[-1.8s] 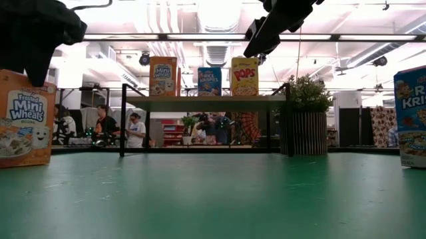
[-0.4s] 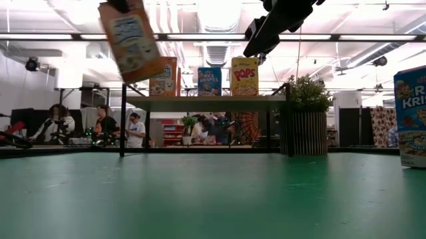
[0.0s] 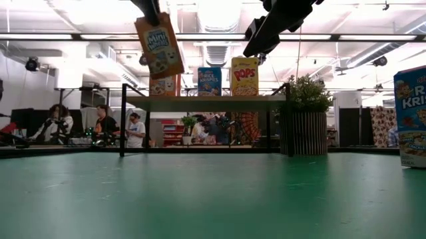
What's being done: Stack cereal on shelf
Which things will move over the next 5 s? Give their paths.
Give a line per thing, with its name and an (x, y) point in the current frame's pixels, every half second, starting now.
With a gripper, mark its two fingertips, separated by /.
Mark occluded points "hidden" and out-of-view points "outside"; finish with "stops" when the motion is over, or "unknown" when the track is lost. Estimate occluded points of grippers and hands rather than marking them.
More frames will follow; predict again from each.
orange Mini Wheats cereal box: (160, 46) (162, 67) (164, 71) stops
robot's left gripper: (159, 26)/(155, 24) (163, 48)/(160, 47) (168, 55)/(164, 54) (171, 49)/(167, 49) (173, 28)/(170, 26) (161, 17)/(160, 15) (153, 35)/(154, 34) (136, 38)/(140, 39) (132, 46)/(135, 48) stops
robot's right gripper: (260, 40)/(248, 54) (260, 40)/(248, 54) (259, 39)/(248, 54) (259, 39)/(248, 54) (252, 33)/(241, 48) (222, 33)/(220, 41) (209, 38)/(209, 38) (197, 53)/(197, 53) (187, 61)/(187, 61) (182, 65)/(182, 65) (180, 63)/(180, 63)

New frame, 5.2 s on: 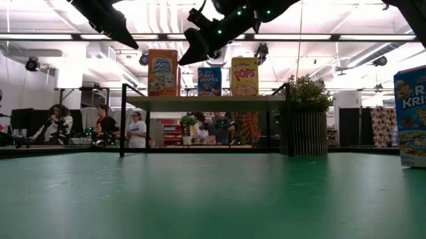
robot's left gripper: (134, 45)/(137, 47) (134, 46)/(138, 48) (135, 50)/(137, 52) (136, 49)/(137, 50) (143, 41)/(143, 41) (147, 8)/(147, 8) outside outside stops
robot's right gripper: (180, 64)/(180, 64) (177, 66)/(177, 66) (184, 58)/(184, 58) (189, 48)/(189, 48) (229, 23)/(229, 23) outside (361, 21)/(361, 21) (410, 60)/(411, 61) (413, 65)/outside (424, 57)/outside outside

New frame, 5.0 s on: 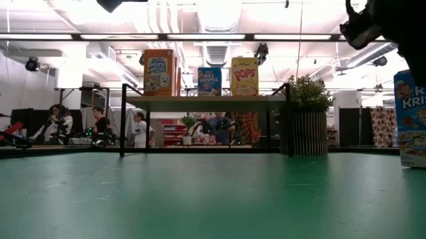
blue Rice Krispies cereal box: (418, 118) (408, 107) (399, 96) (335, 73) (236, 40) (203, 37) (207, 50) (210, 63) (213, 74) stops
robot's right gripper: outside outside (425, 71)/outside (329, 27)/(334, 39) (242, 13)/(247, 24) (207, 14)/(212, 21) (211, 39)/(215, 42) (211, 48)/(214, 50) (208, 46)/(214, 49) (212, 20)/(216, 26) (213, 9)/(214, 16)

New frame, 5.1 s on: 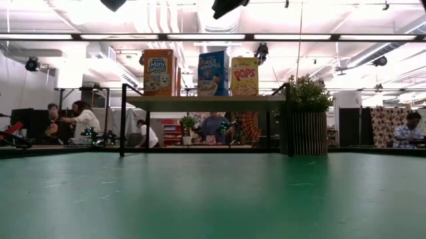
robot's left gripper: outside outside outside outside (202, 24)/(202, 24) (212, 29)/(211, 28) (214, 50)/(210, 45) (213, 57)/(210, 53) (213, 59)/(210, 56) (212, 59)/(210, 56) (208, 59)/(207, 57)
robot's right gripper: (215, 11)/(216, 19) (224, 27)/(224, 32) (255, 23)/(254, 30) (269, 25)/(266, 30) (272, 29)/(268, 34) (272, 32)/(269, 36) (274, 35)/(271, 41) stops

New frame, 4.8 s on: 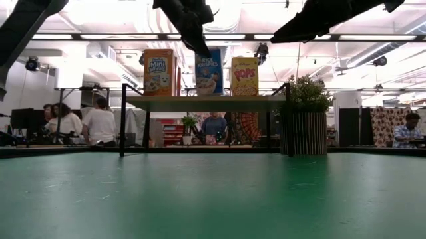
robot's left gripper: (209, 57)/(208, 54) (210, 65)/(210, 63) (210, 66)/(210, 63) (210, 66)/(209, 63) (210, 57)/(210, 54) (206, 34)/(206, 25) (173, 22)/(174, 7) (66, 25)/(72, 12) outside outside outside
robot's right gripper: (274, 36)/(271, 40) (274, 36)/(271, 41) (274, 36)/(271, 41) (274, 36)/(271, 41) (274, 36)/(271, 41) (274, 36)/(271, 40) (272, 30)/(268, 32) (270, 25)/(267, 28) (268, 20)/(265, 25) (269, 18)/(265, 25) (268, 22)/(263, 28)

